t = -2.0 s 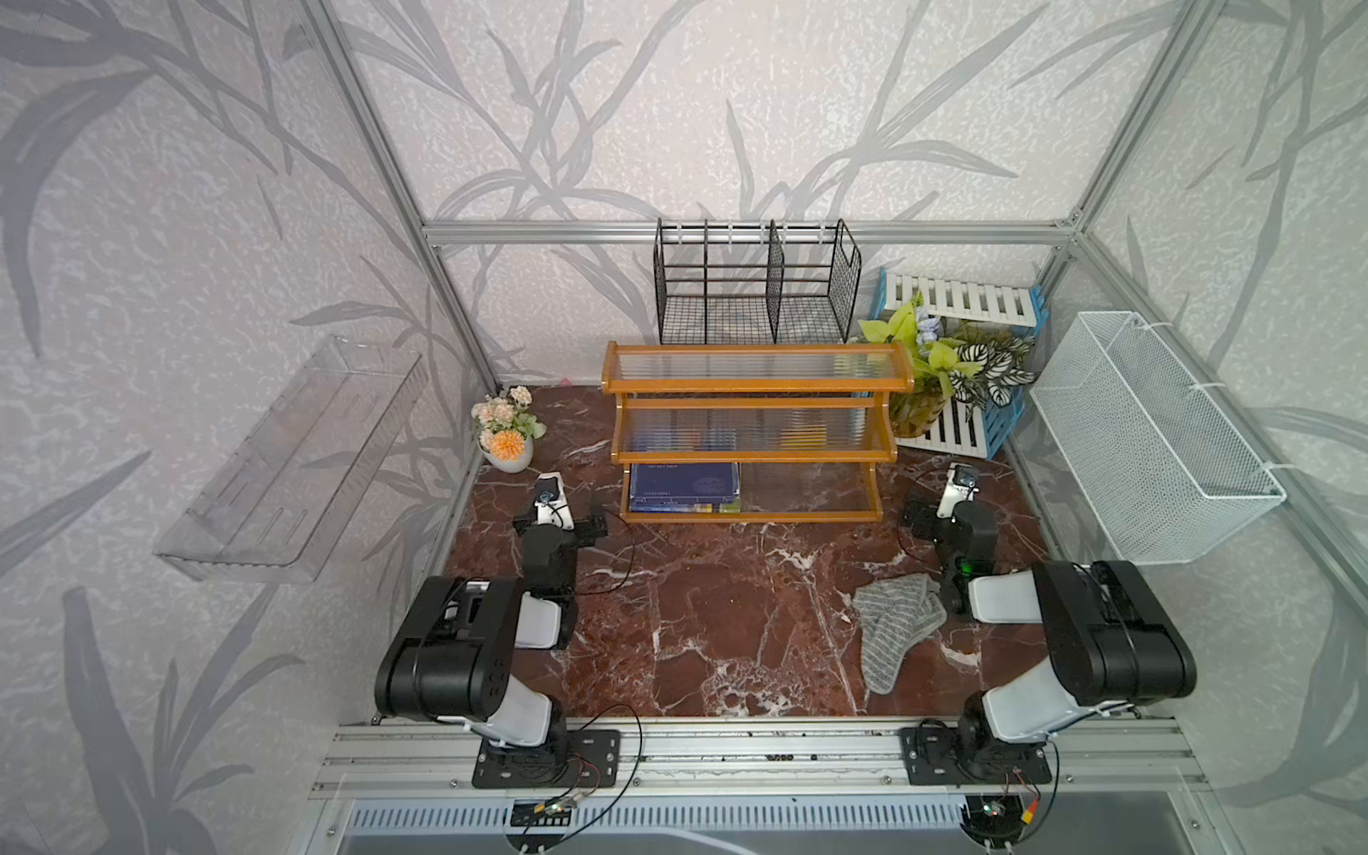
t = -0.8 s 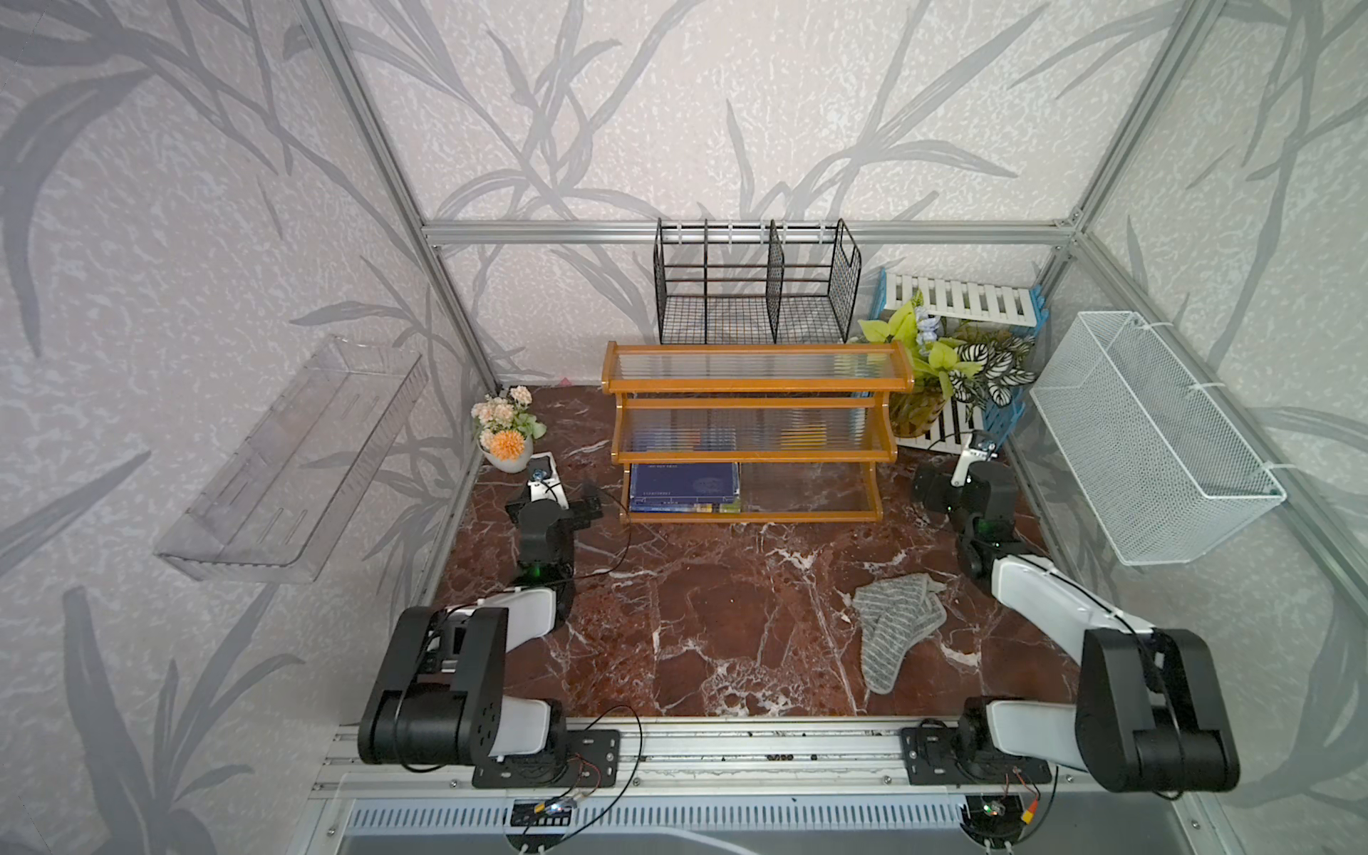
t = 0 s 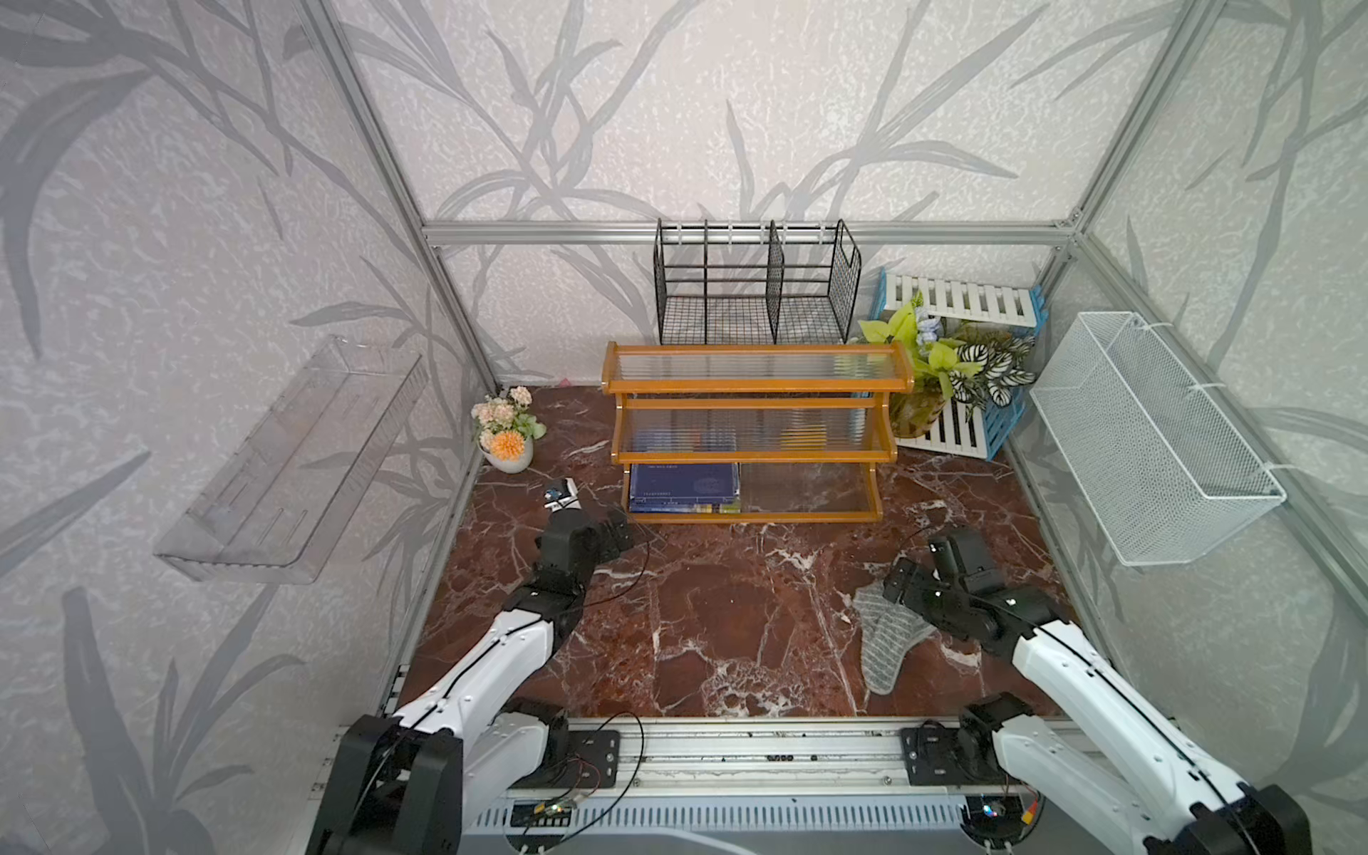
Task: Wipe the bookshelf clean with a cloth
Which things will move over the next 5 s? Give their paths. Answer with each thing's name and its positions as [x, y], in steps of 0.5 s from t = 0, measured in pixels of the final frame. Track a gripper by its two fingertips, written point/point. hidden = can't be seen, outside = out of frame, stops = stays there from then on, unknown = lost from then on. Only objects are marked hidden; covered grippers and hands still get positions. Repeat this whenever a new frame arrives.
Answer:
grey striped cloth: [896, 624] [896, 624] [885, 618] [876, 611] [860, 574] [853, 560] [843, 549] [820, 534] [802, 515] [790, 501] [782, 489]
left gripper: [592, 519]/[628, 522] [622, 534]/[650, 547] [626, 534]/[653, 547] [627, 534]/[653, 547] [622, 531]/[648, 544] [614, 525]/[638, 537] stops
right gripper: [883, 590]/[906, 560] [887, 613]/[902, 586] [880, 609]/[889, 592] [873, 602]/[880, 591] [861, 566]/[865, 557] [856, 555]/[860, 546] [847, 547]/[851, 539] [820, 532]/[825, 524] [802, 518]/[809, 510] [790, 508]/[797, 500] [780, 497]/[789, 491]

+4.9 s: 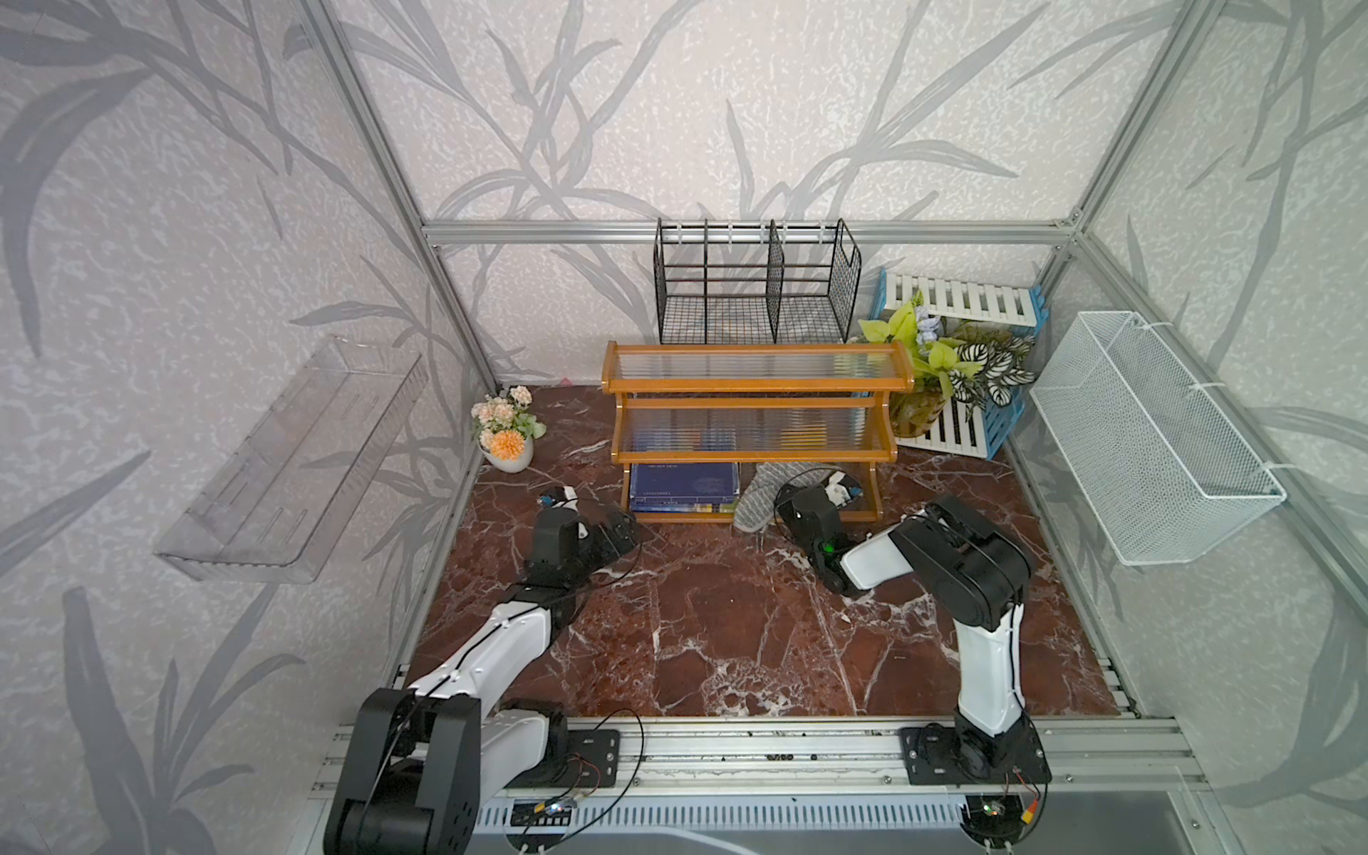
grey striped cloth: [782, 489] [782, 485] [821, 492] [864, 495] [888, 515] [895, 511] [893, 489] [890, 479] [887, 508] [870, 544] [830, 563]
right gripper: [780, 498]/[789, 492] [780, 492]/[789, 485] [825, 498]/[834, 492] [877, 503]/[883, 495] [903, 515]/[907, 506] [900, 509]/[903, 500] [892, 484]/[894, 475] [889, 471]/[891, 462] [891, 503]/[893, 495] [876, 535]/[879, 527] [831, 553]/[835, 546]

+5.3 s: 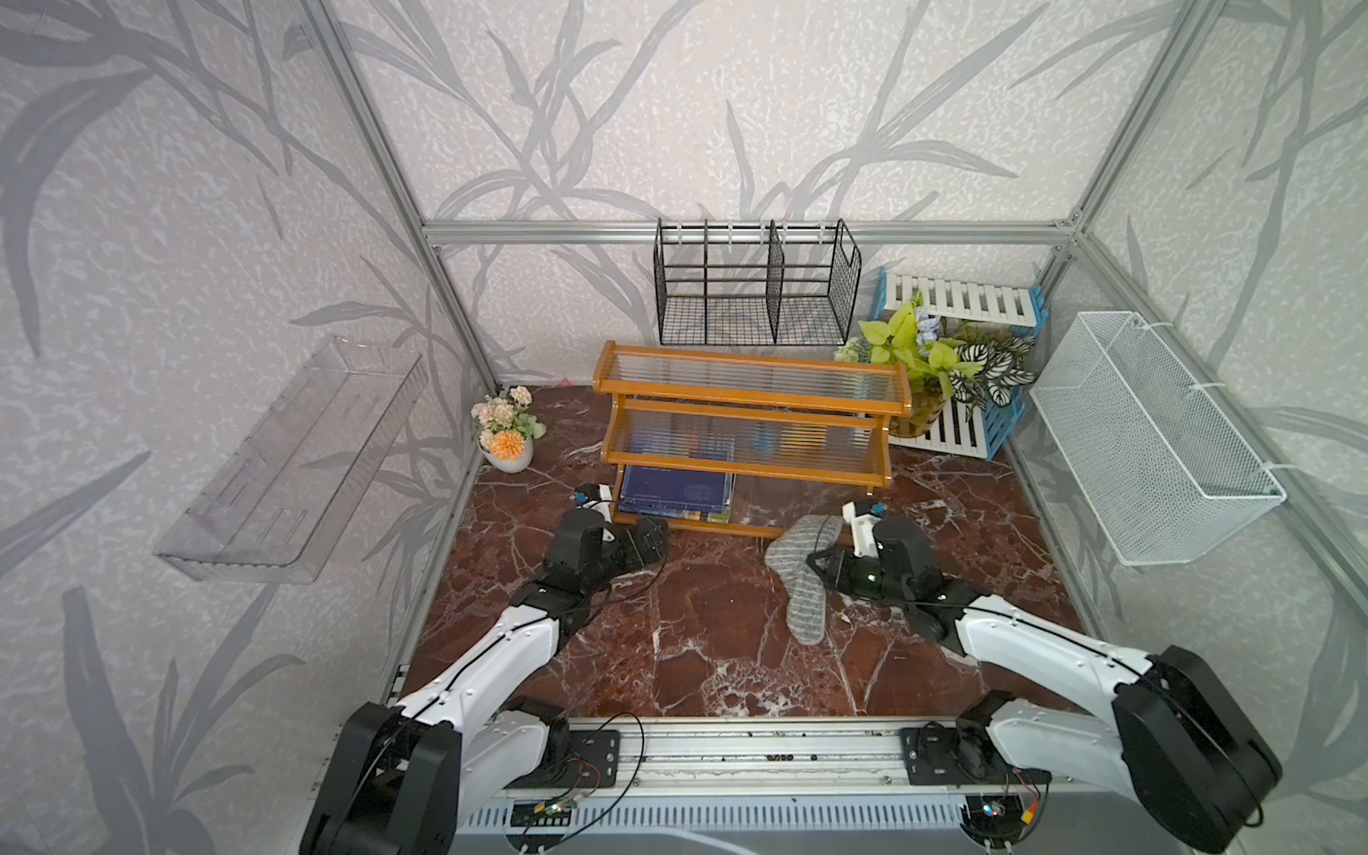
grey striped cloth: [808, 571] [714, 592] [715, 605] [706, 600] [646, 562] [598, 519] [598, 475] [601, 470] [601, 484] [604, 499] [603, 464]
left gripper: [652, 519]/[669, 539] [676, 537]/[690, 559] [700, 560]/[706, 583] [705, 577]/[706, 599] [633, 544]/[635, 560] [583, 507]/[585, 517] [591, 464]/[595, 473] [599, 457]/[603, 465] [602, 475]/[607, 484] [602, 493]/[606, 502] [595, 450]/[600, 458]
right gripper: [806, 562]/[810, 556] [713, 583]/[718, 574] [727, 591]/[736, 571] [770, 592]/[781, 572] [803, 579]/[819, 560] [863, 569]/[880, 549] [870, 569]/[887, 549] [871, 569]/[888, 549] [875, 570]/[892, 551] stops

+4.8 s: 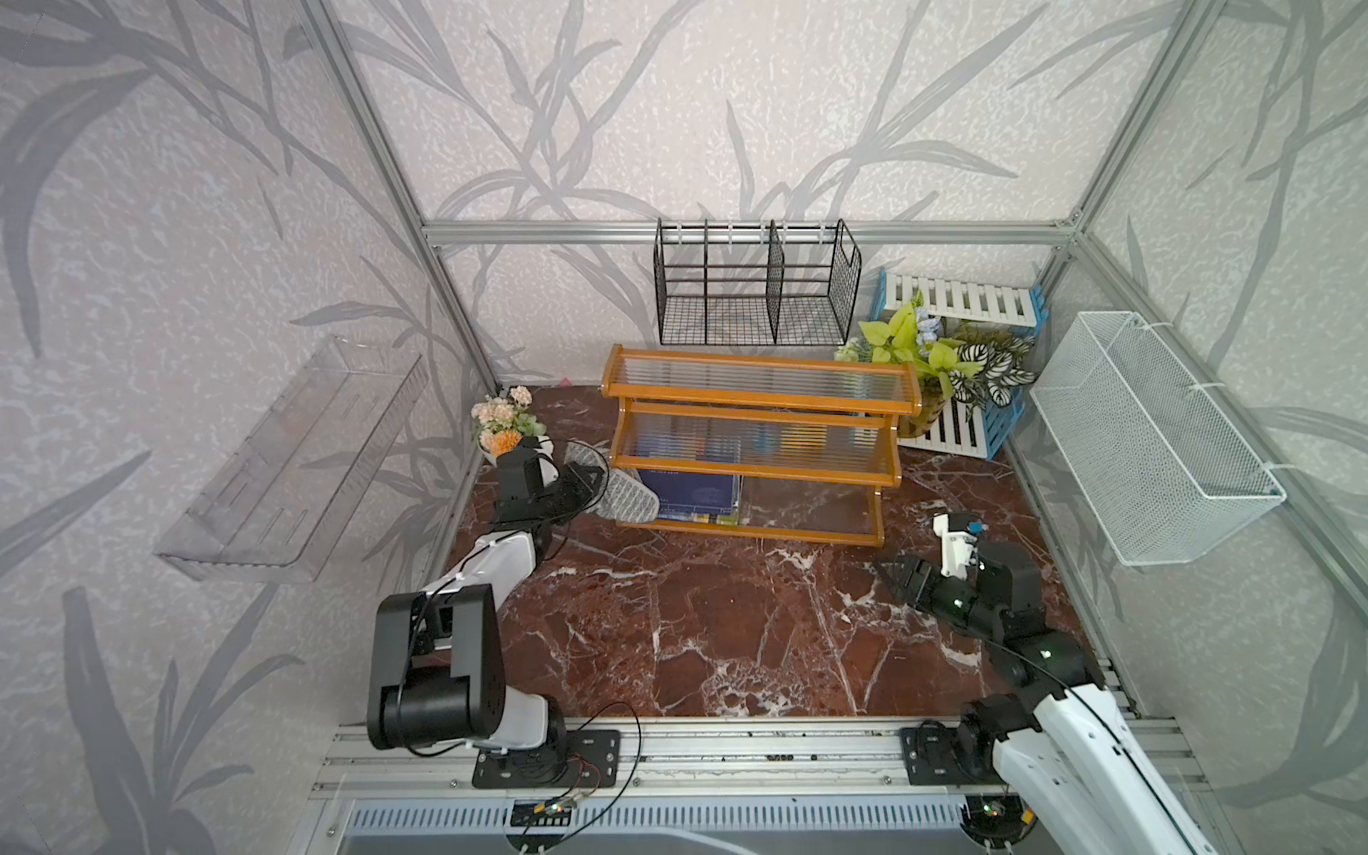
grey striped cloth: [607, 485] [599, 439] [605, 430] [598, 445] [609, 455] [661, 499] [714, 511] [734, 506] [680, 468] [669, 438] [701, 460]
left gripper: [596, 472]/[601, 481] [596, 421]/[601, 430] [611, 406]/[616, 415] [605, 425]/[609, 434] [605, 443]/[609, 452] [663, 485]/[665, 493] [718, 495]/[718, 503] [737, 489]/[737, 498] [685, 456]/[686, 465] [665, 430]/[667, 438] [697, 451]/[699, 460]
right gripper: [879, 573]/[896, 554] [883, 577]/[900, 555] [881, 573]/[898, 554] [883, 575]/[900, 556] [883, 577]/[900, 558] [865, 567]/[882, 550] [798, 548]/[809, 528] [758, 534]/[766, 512] [758, 525]/[775, 502] [782, 534]/[802, 513] [795, 541]/[812, 519]

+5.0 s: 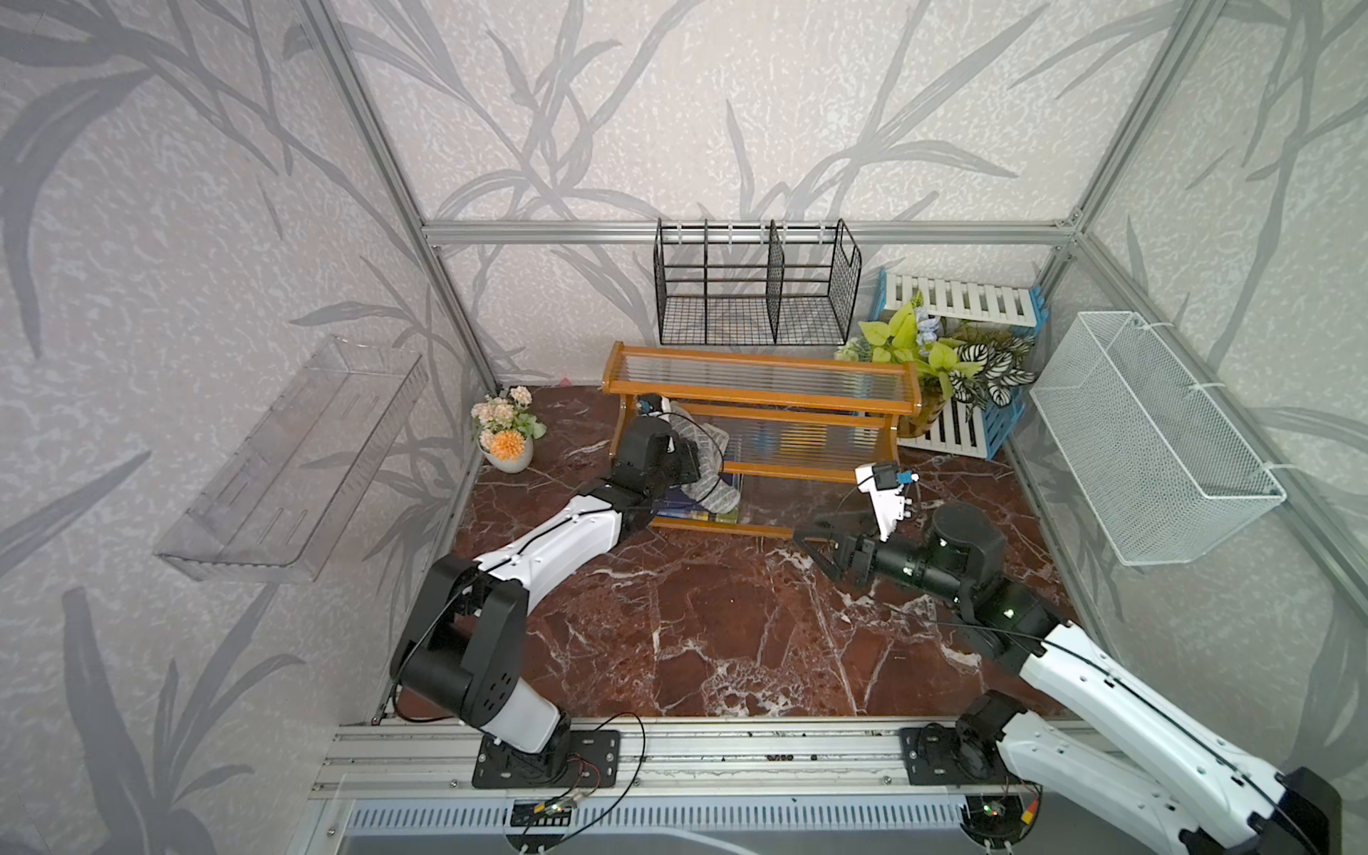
grey striped cloth: [701, 460] [776, 468] [845, 488] [843, 529] [835, 520] [827, 516] [827, 515] [895, 501] [926, 490] [922, 452] [903, 435]
left gripper: [697, 451]/[699, 460] [772, 457]/[774, 466] [843, 483]/[843, 491] [844, 513]/[844, 521] [836, 501]/[836, 509] [832, 497]/[832, 505] [835, 494]/[831, 512] [760, 474]/[754, 495] [641, 474]/[656, 498] [583, 477]/[600, 502] [575, 469]/[592, 494]
right gripper: [795, 541]/[812, 519] [823, 562]/[844, 537] [864, 567]/[876, 547] [876, 561]/[885, 541] [847, 550]/[852, 529] [823, 536]/[834, 516] [822, 524]/[829, 515] [889, 504]/[891, 495] [919, 492]/[922, 484] [905, 452]/[907, 443] [892, 431]/[894, 422]

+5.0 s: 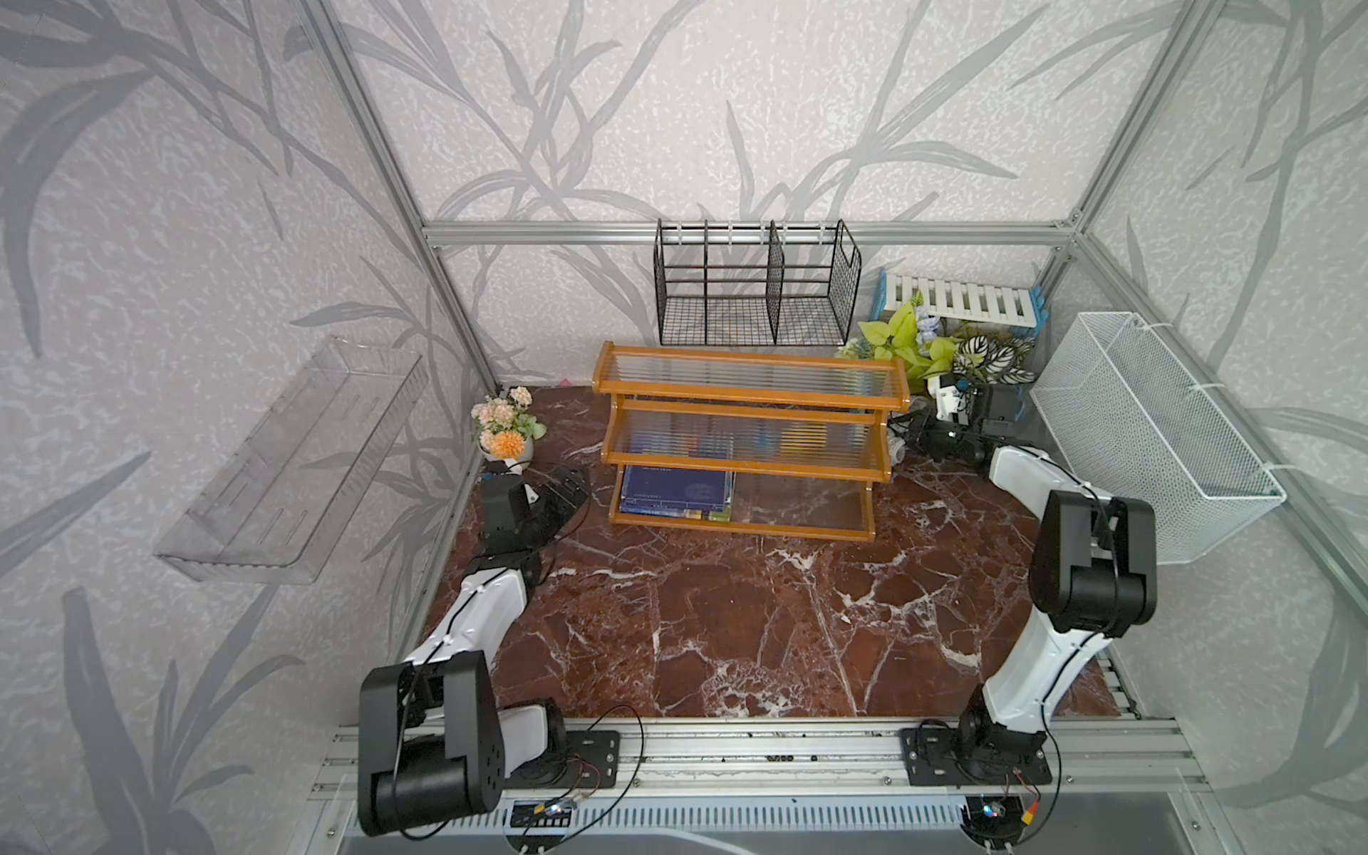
grey striped cloth: [902, 434] [908, 440] [907, 457] [918, 465] [911, 478] [901, 477] [929, 443] [931, 391] [925, 377] [930, 393] [887, 389]
right gripper: [891, 430]/[893, 421] [891, 437]/[893, 429] [891, 457]/[893, 448] [903, 465]/[906, 456] [897, 481]/[899, 472] [884, 479]/[886, 470] [914, 442]/[916, 434] [911, 389]/[913, 380] [905, 377]/[908, 368] [911, 390]/[913, 381] [870, 390]/[872, 381]

